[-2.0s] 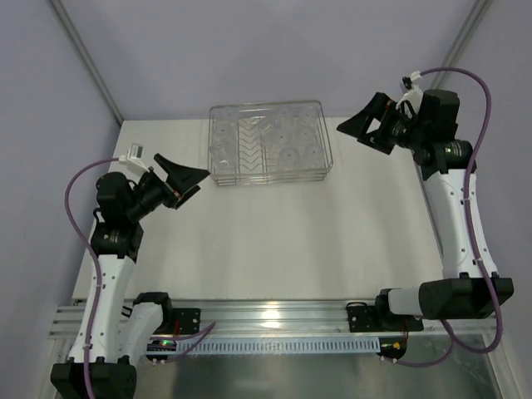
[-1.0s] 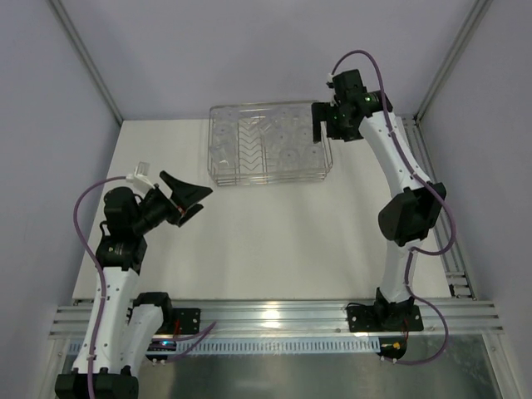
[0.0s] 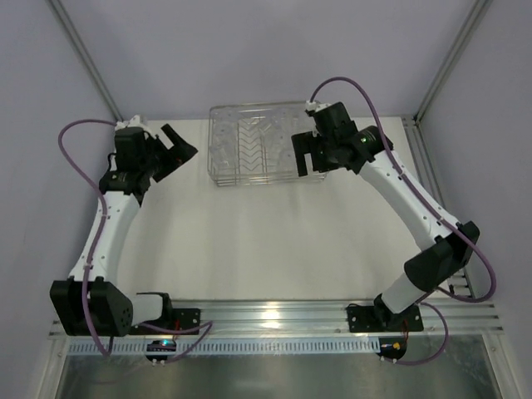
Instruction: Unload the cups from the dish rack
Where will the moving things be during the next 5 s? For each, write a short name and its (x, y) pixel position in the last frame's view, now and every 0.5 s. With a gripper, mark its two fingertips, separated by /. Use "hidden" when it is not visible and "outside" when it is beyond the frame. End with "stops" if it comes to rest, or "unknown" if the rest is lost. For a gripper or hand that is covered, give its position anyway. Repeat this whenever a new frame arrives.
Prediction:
clear plastic cup: (223, 155) (223, 155) (223, 155) (223, 155) hidden hidden (218, 151) (244, 184) (253, 204) (270, 202) (316, 200)
robot's left gripper: (175, 165)/(196, 150) (201, 156)/(227, 147) (210, 159)/(235, 151) (213, 160)/(237, 151) (211, 152)/(235, 144) (213, 154)/(230, 148) (198, 136)/(217, 125) (234, 184)/(240, 168) (247, 204)/(249, 187) (256, 204)/(257, 187) (229, 197)/(242, 175)
robot's right gripper: (300, 169)/(330, 162) (314, 203)/(344, 198) (317, 209)/(348, 204) (319, 212)/(349, 206) (322, 218)/(352, 211) (326, 219)/(356, 211) (310, 195)/(339, 191) (287, 189)/(300, 193) (272, 197)/(278, 199) (265, 206)/(266, 206) (310, 193)/(311, 193)

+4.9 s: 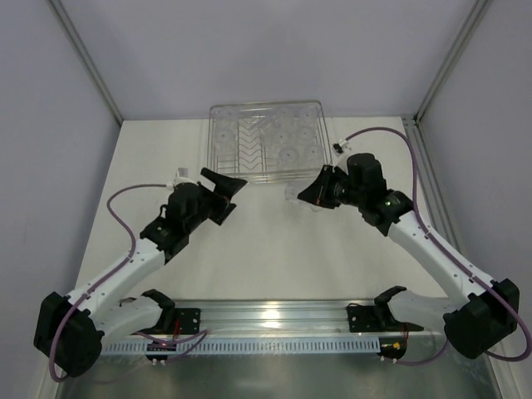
clear plastic cup: (303, 195) (378, 223) (390, 225) (396, 225) (394, 227) stops
clear plastic cup: (288, 158) (288, 158) (288, 158) (288, 158) (288, 158) (288, 158) hidden (248, 168) (269, 192) (299, 209) (311, 205)
robot's left gripper: (234, 203)/(244, 180) (233, 154)/(260, 145) (250, 141)/(276, 140) (269, 148)/(294, 150) (283, 155)/(307, 162) (278, 158)/(299, 166) (276, 159)/(293, 165) (240, 147)/(258, 142) (263, 211)/(269, 197) (295, 211)/(297, 196) (290, 203)/(293, 182)
robot's right gripper: (300, 196)/(301, 196) (369, 223)/(370, 223) (378, 225)/(380, 225) (383, 225)/(384, 225) (382, 225)/(383, 225) (370, 222)/(393, 228) (365, 213)/(391, 221) (333, 194)/(350, 201) (316, 193)/(321, 197) (300, 202)/(301, 204) (306, 203)/(307, 203)

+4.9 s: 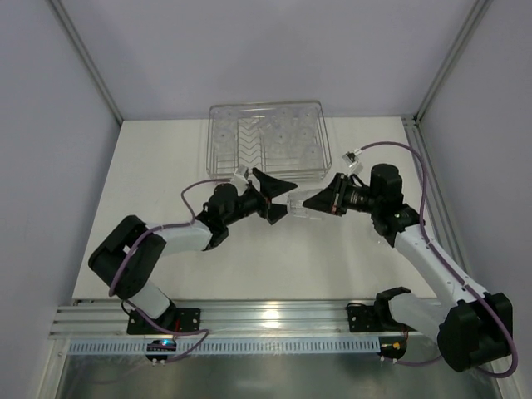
clear plastic cup: (306, 204) (353, 207) (374, 197) (381, 199) stops
clear plastic cup: (313, 156) (313, 156) (313, 156) (313, 156) (313, 156) (313, 156) hidden (263, 175) (274, 203) (285, 208) (293, 213)
robot's left gripper: (292, 205)/(295, 184) (277, 144)/(301, 133) (276, 155)/(303, 156) (290, 150)/(316, 152) (300, 155)/(325, 160) (300, 153)/(318, 157) (277, 153)/(296, 156) (259, 172)/(274, 165) (273, 203)/(275, 190) (287, 213)/(288, 200) (294, 211)/(294, 192)
robot's right gripper: (305, 203)/(305, 203) (344, 204)/(345, 204) (361, 195)/(362, 195) (371, 197)/(373, 197) (359, 195)/(380, 200) (356, 194)/(377, 199) (352, 185)/(373, 192) (313, 193)/(323, 198) (292, 212)/(298, 213) (289, 214)/(292, 215) (291, 215)/(292, 215)

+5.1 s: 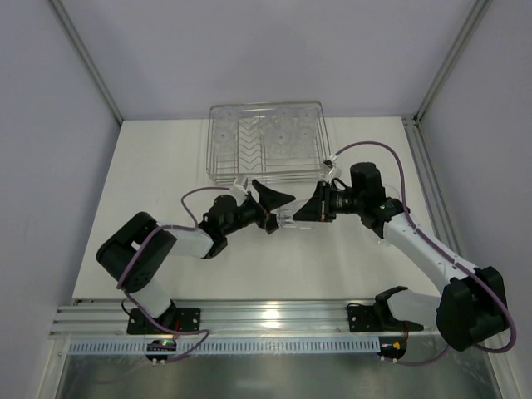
clear plastic cup: (295, 214) (355, 245) (374, 251) (381, 253) stops
robot's left gripper: (290, 215)/(293, 196) (259, 176)/(281, 165) (240, 165)/(266, 158) (245, 143)/(272, 140) (232, 136)/(258, 132) (209, 139)/(234, 133) (208, 140)/(233, 134) (207, 137)/(232, 131) (215, 136)/(241, 133) (218, 137)/(244, 134) (215, 141)/(241, 137)
robot's right gripper: (294, 217)/(295, 217) (345, 246)/(347, 247) (365, 251)/(369, 252) (345, 236)/(371, 245) (327, 224)/(351, 230) (322, 221)/(345, 227) (320, 219)/(343, 224) stops

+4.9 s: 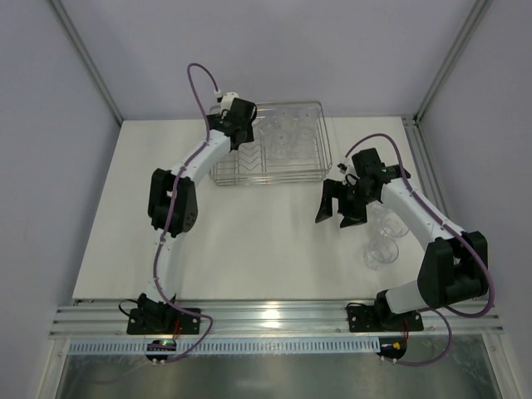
clear plastic cup: hidden (227, 150) (227, 150) (227, 150) (226, 162) (227, 161) (227, 162) stops
robot's left gripper: (215, 141)/(241, 137) (211, 138)/(236, 132) (215, 139)/(233, 135) (217, 139)/(234, 135) (220, 117)/(220, 117) (220, 145)/(239, 140) (217, 151)/(237, 147) (216, 156)/(237, 151) (218, 155)/(240, 152) (216, 154)/(236, 152) (224, 160)/(228, 160)

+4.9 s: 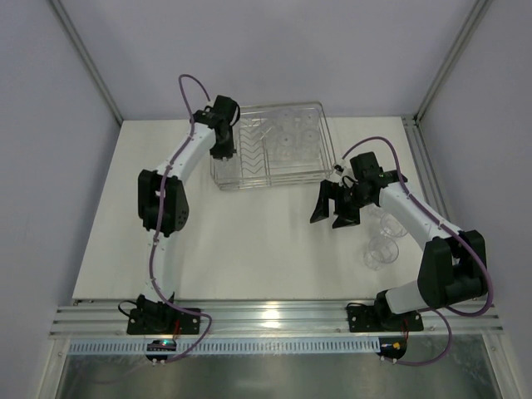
clear plastic cup: (227, 165) (225, 168) (225, 171) (226, 172) (227, 172) (228, 172) (229, 168) (255, 197) (303, 220) (331, 245) (345, 253)
robot's left gripper: (224, 159)/(227, 159) (225, 169)/(230, 168) (227, 181)/(227, 181) (219, 169)/(238, 166) (236, 161)/(254, 160) (241, 178)/(243, 178) (239, 167)/(240, 167) (263, 182)/(264, 182) (315, 230)/(316, 230) (340, 254)/(340, 254) (355, 260)/(361, 268)
robot's right gripper: (311, 221)/(332, 226) (311, 221)/(332, 226) (311, 222)/(332, 228) (311, 222)/(331, 228) (311, 223)/(331, 228) (311, 223)/(331, 228) (310, 222)/(331, 227) (306, 199)/(324, 204) (355, 178)/(384, 190) (388, 189)/(417, 208) (399, 188)/(429, 209)

